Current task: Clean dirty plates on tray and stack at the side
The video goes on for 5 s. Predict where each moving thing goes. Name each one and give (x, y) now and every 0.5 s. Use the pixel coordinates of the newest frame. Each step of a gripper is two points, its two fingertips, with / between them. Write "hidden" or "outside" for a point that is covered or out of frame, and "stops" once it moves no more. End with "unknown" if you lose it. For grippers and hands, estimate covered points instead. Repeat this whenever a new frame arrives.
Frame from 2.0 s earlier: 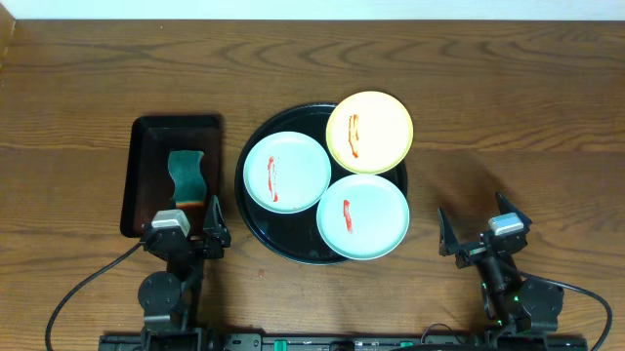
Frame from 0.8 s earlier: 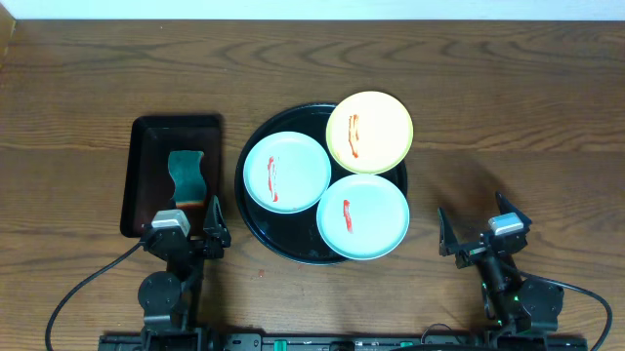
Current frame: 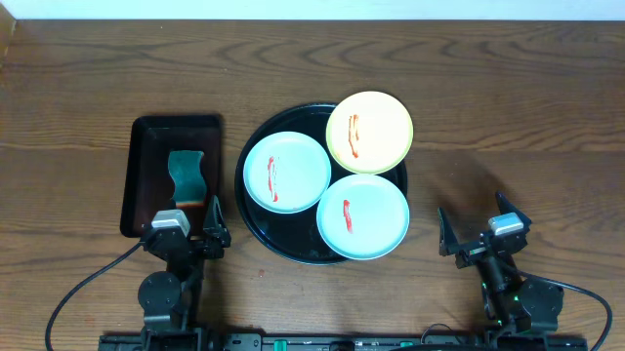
robot's left gripper: (177, 202)/(214, 198) (177, 202)/(214, 198) (177, 202)/(214, 198) (177, 202)/(214, 198) (177, 202)/(214, 198) (177, 202)/(214, 198) (177, 202)/(214, 198) (181, 208)/(219, 203) (164, 192)/(206, 185) (152, 190)/(197, 182) (161, 177)/(204, 168)
robot's right gripper: (441, 208)/(493, 194) (441, 208)/(493, 194) (441, 208)/(493, 194) (441, 208)/(493, 194) (441, 208)/(493, 194) (441, 208)/(493, 194) (440, 207)/(493, 191) (440, 207)/(495, 186) (444, 185)/(499, 163) (441, 167)/(491, 149) (426, 151)/(465, 142)

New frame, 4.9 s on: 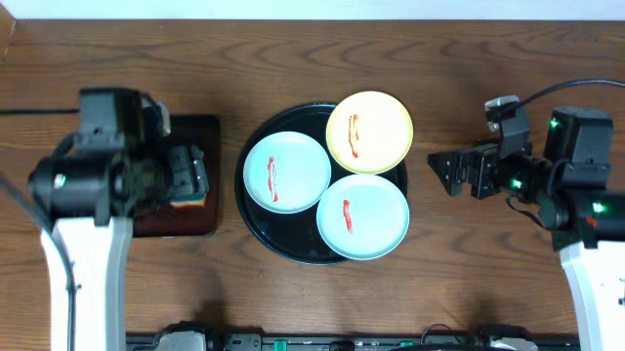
robot's left gripper: (157, 179)/(201, 169) (158, 155)/(204, 146) (127, 150)/(177, 136) (125, 150)/(175, 136) (125, 149)/(175, 134) (147, 160)/(191, 150) (160, 178)/(192, 169) (172, 185)/(204, 176) (184, 185)/(199, 181) (177, 187)/(206, 179) (179, 184)/(204, 177)
robot's right gripper: (428, 156)/(470, 146) (369, 139)/(402, 133) (327, 151)/(346, 153) (321, 167)/(333, 169) (326, 167)/(328, 167) stops

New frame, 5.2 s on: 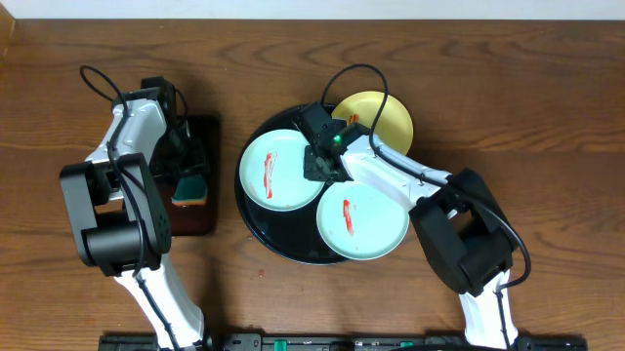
green and yellow sponge: (187, 178) (189, 177) (187, 169) (203, 165) (233, 165) (263, 165) (266, 185) (263, 181) (265, 174) (266, 170) (264, 177)
robot's left gripper: (178, 183)/(204, 176) (186, 174)/(196, 171) (187, 174)/(189, 173) (201, 156)/(204, 155) (253, 152)/(256, 151) (264, 165)/(266, 165) (283, 177)/(285, 176) (262, 162)/(265, 161) (277, 176)/(280, 176) (256, 167)/(258, 166) (278, 182)/(281, 181)

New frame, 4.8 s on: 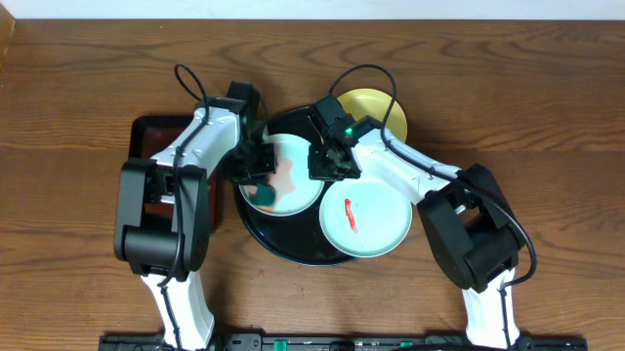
light blue plate: (280, 175) (280, 175) (281, 173) (290, 161) (299, 148) (304, 137) (299, 148) (311, 147) (447, 128) (453, 162) (452, 165)
green and yellow sponge: (261, 183) (260, 168) (224, 157) (208, 146) stops
robot's left gripper: (266, 185)/(269, 184) (255, 168)/(258, 167) (219, 149)/(222, 149) (199, 139)/(203, 138) stops
robot's right gripper: (323, 172)/(323, 172) (323, 173)/(323, 173) (321, 172)/(321, 172) (328, 149)/(328, 149) (337, 139)/(337, 139) (335, 134)/(335, 134) (331, 140)/(331, 140) (355, 136)/(355, 136) (493, 140)/(493, 140) (496, 174)/(496, 174) (470, 184)/(488, 192)

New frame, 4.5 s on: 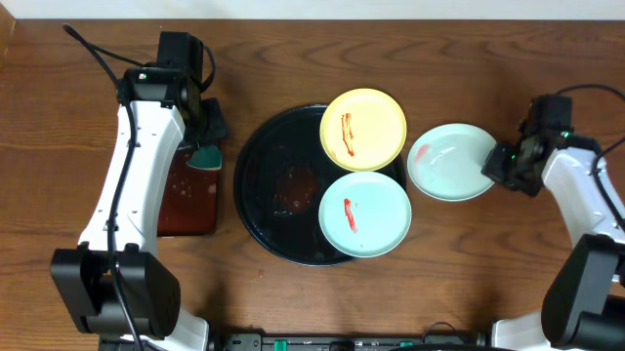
light blue plate: (365, 214) (365, 214) (365, 214) (361, 214) (353, 213) (305, 196) stops
green and yellow sponge: (205, 144) (205, 144) (205, 144) (205, 144) (205, 144) (205, 144) (205, 144) (214, 147) (237, 164) (263, 175) (286, 184)
robot's left gripper: (200, 138)/(203, 137) (200, 138)/(203, 137) (200, 138)/(203, 137) (200, 138)/(203, 137) (200, 138)/(203, 137) (200, 138)/(203, 137) (200, 138)/(203, 137) (212, 143)/(215, 142) (236, 165)/(239, 164) (261, 166)/(264, 166) (282, 188)/(285, 188)
robot's right gripper: (496, 174)/(496, 174) (470, 184)/(488, 192) (415, 191)/(432, 193) (399, 210)/(410, 210) (404, 216)/(404, 216) (349, 196)/(349, 196) (340, 202)/(346, 204) (344, 189)/(353, 191) (342, 191)/(345, 191) stops

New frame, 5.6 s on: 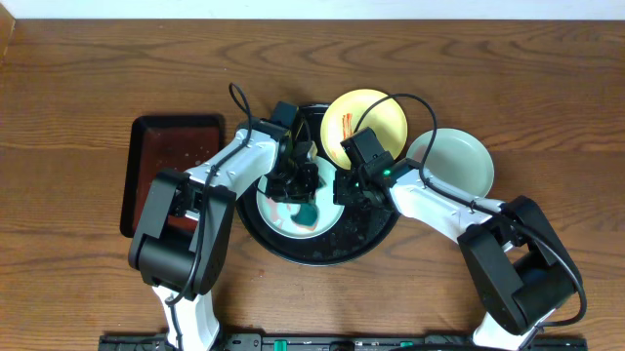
light blue plate: (301, 196) (297, 193) (297, 194) (297, 194) (297, 195) (298, 196) (303, 198) (313, 199) (337, 179) (350, 163) (353, 159)
green and yellow sponge: (306, 202) (292, 181) (282, 194) (298, 182) (301, 184) (304, 186) (271, 177) (245, 169) stops
robot's left gripper: (310, 201)/(313, 201) (275, 175)/(278, 175) (286, 201)/(289, 201) (288, 174)/(290, 173) (273, 204)/(276, 204) (303, 182)/(305, 182) (253, 165)/(256, 165) (238, 166)/(241, 165) stops
robot's right gripper: (341, 192)/(341, 192) (338, 192)/(338, 192) (338, 191)/(338, 191) (338, 191)/(338, 191) (339, 191)/(339, 191) (339, 191)/(339, 191) (339, 191)/(339, 191) (354, 193)/(354, 193) (379, 171)/(379, 171) (384, 162)/(384, 162) (384, 162)/(384, 162)

